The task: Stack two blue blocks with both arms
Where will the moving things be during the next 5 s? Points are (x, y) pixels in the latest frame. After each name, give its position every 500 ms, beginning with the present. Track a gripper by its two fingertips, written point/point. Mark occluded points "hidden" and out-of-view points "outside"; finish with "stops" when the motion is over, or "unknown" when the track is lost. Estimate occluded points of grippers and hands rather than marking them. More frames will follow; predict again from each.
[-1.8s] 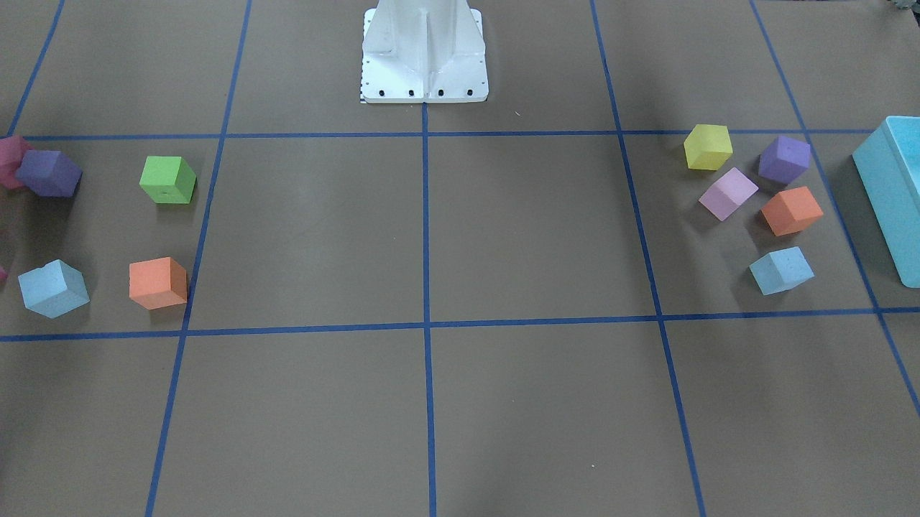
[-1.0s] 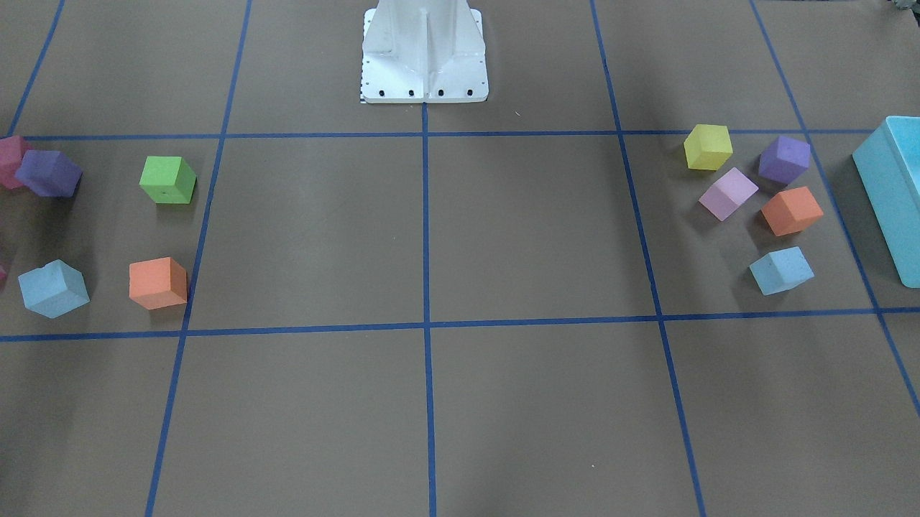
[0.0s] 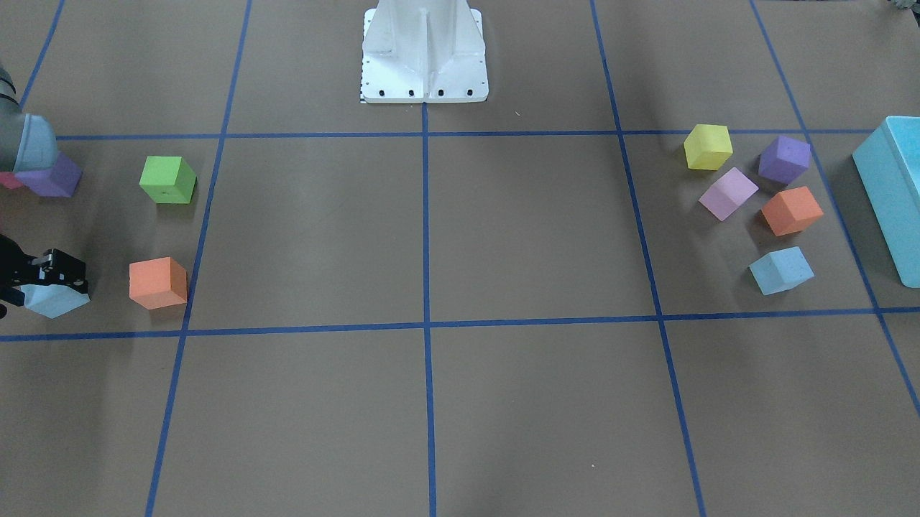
light blue block: (53, 289) (53, 289) (53, 289) (53, 289) (55, 289) (69, 289) (124, 274) (211, 244) (295, 215) (327, 199) (359, 183)
robot's left gripper: outside outside outside outside outside outside outside (913, 227)/(864, 233) (871, 266)/(822, 274) (835, 283)/(789, 291) (810, 282)/(765, 290)
robot's right gripper: (83, 289)/(24, 301) (79, 287)/(20, 303) (69, 286)/(9, 305) (85, 283)/(28, 302) (85, 284)/(39, 299) (90, 288)/(53, 300) (128, 267)/(84, 278) (223, 245)/(179, 251) (316, 214)/(275, 216) (368, 188)/(330, 188) (380, 182)/(344, 182)

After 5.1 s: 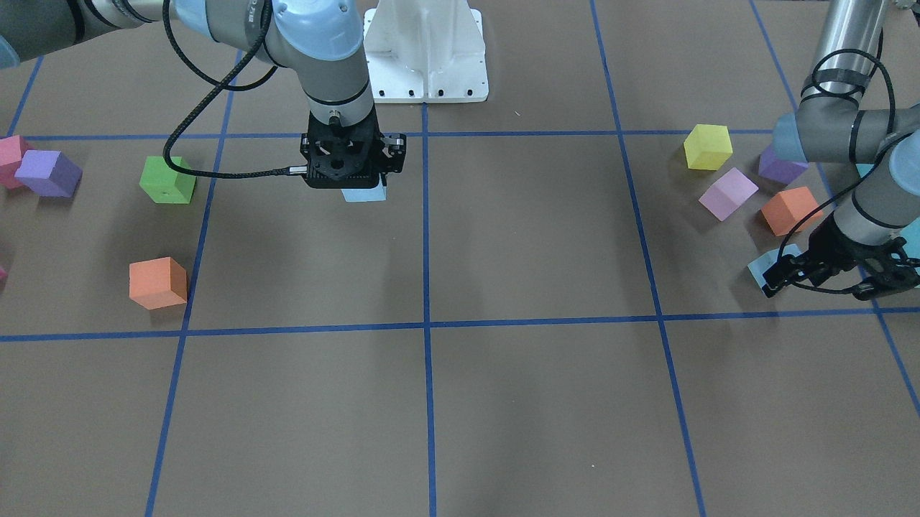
light blue block: (364, 181) (369, 180) (380, 192) (394, 213) (406, 231) (410, 237) (414, 244) (416, 249) stops
light blue block: (781, 270) (781, 270) (781, 270) (781, 270) (781, 270) (781, 270) (781, 270) (781, 270) (781, 270) (750, 260) (710, 247)
robot's left gripper: (810, 282)/(766, 290) (813, 280)/(768, 289) (818, 276)/(773, 285) (825, 270)/(780, 280) (816, 268)/(771, 277) (808, 267)/(763, 275) (808, 267)/(763, 275) (805, 267)/(761, 275) (796, 268)/(761, 275) (779, 268)/(751, 273) (727, 248)/(696, 255)
robot's right gripper: (381, 182)/(345, 182) (387, 181)/(352, 181) (391, 186)/(356, 187) (408, 218)/(375, 219) (421, 236)/(388, 236) (424, 246)/(392, 246) (431, 247)/(398, 247) (442, 247)/(392, 245) (448, 246)/(396, 245) (411, 250)/(355, 250) (283, 263)/(221, 266)

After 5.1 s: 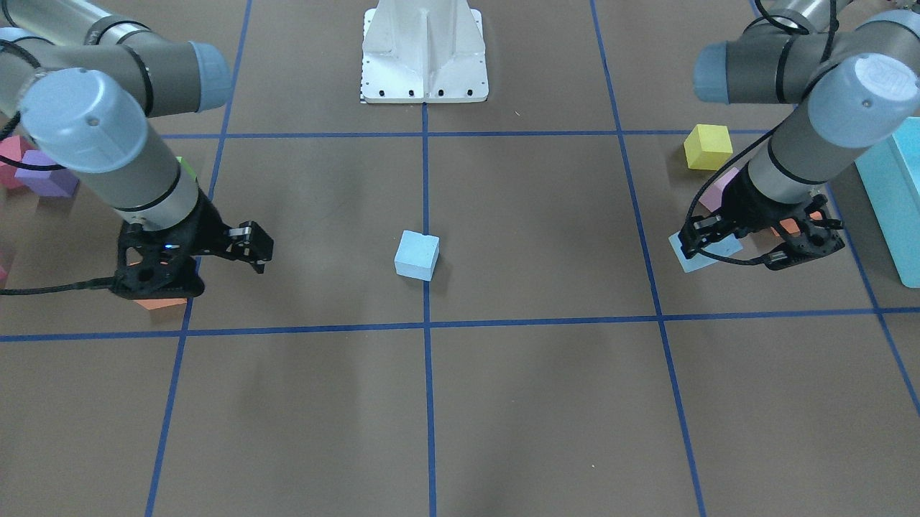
light blue block: (704, 246) (574, 231) (492, 229) (438, 235) (418, 237) stops
robot's left gripper: (715, 243)/(684, 251) (583, 214)/(552, 225) (480, 215)/(450, 228) (448, 226)/(419, 239) (436, 231)/(408, 243) (434, 232)/(406, 244) (444, 228)/(398, 244) (510, 218)/(451, 230) (738, 213)/(670, 216) outside/(860, 189) outside
robot's right gripper: (262, 267)/(199, 270) (129, 303)/(58, 308) (50, 325)/outside (31, 329)/outside (29, 329)/outside (30, 329)/outside (30, 329)/outside (29, 329)/outside (16, 327)/outside outside outside

